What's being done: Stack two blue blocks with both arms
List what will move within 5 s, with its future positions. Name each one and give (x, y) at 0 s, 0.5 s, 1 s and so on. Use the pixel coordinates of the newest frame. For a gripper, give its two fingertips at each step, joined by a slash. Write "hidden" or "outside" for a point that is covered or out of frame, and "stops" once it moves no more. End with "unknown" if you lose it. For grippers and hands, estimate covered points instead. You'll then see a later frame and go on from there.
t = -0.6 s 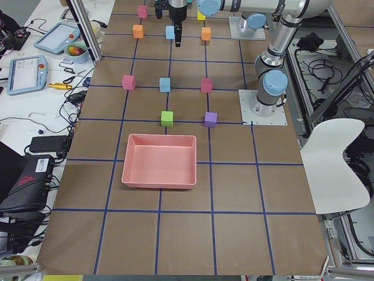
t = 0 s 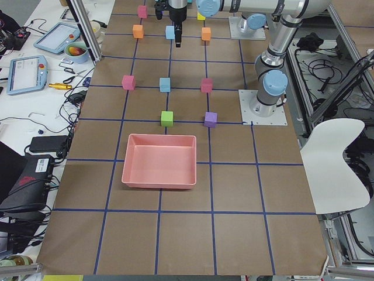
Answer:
light blue block: (165, 85) (165, 85) (165, 85) (165, 85) (165, 85) (165, 85) (165, 85) (165, 85) (164, 84) (164, 84) (161, 77)
left gripper: (178, 47)/(178, 42) (175, 51)/(175, 46) (171, 56)/(171, 51) (169, 69)/(169, 64) (166, 83)/(166, 77) (165, 89)/(165, 83) (165, 89)/(165, 83) (165, 89)/(165, 83) (164, 88)/(164, 82) (164, 87)/(164, 82) (161, 81)/(161, 76)
right gripper: outside outside outside outside (169, 30)/(169, 26) (169, 32)/(169, 27) (168, 34)/(168, 29) (168, 38)/(168, 33) (168, 43)/(168, 39) (168, 49)/(168, 44) (168, 55)/(168, 50)

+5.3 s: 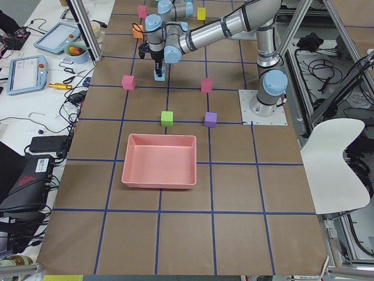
light blue block: (160, 73) (163, 65) (164, 60) (166, 55) (167, 51) stops
left gripper: (159, 77)/(160, 71) (162, 68)/(163, 63) (164, 63)/(164, 58) (166, 59)/(166, 54) (167, 55)/(167, 50) (168, 53)/(168, 47) (167, 53)/(167, 47) (160, 47)/(161, 41) (160, 41)/(160, 36) (164, 40)/(165, 35) (174, 43)/(174, 38)
right gripper: (168, 58)/(168, 53) (167, 50)/(167, 45) (166, 41)/(166, 36) (166, 36)/(166, 32) outside outside outside outside outside outside outside

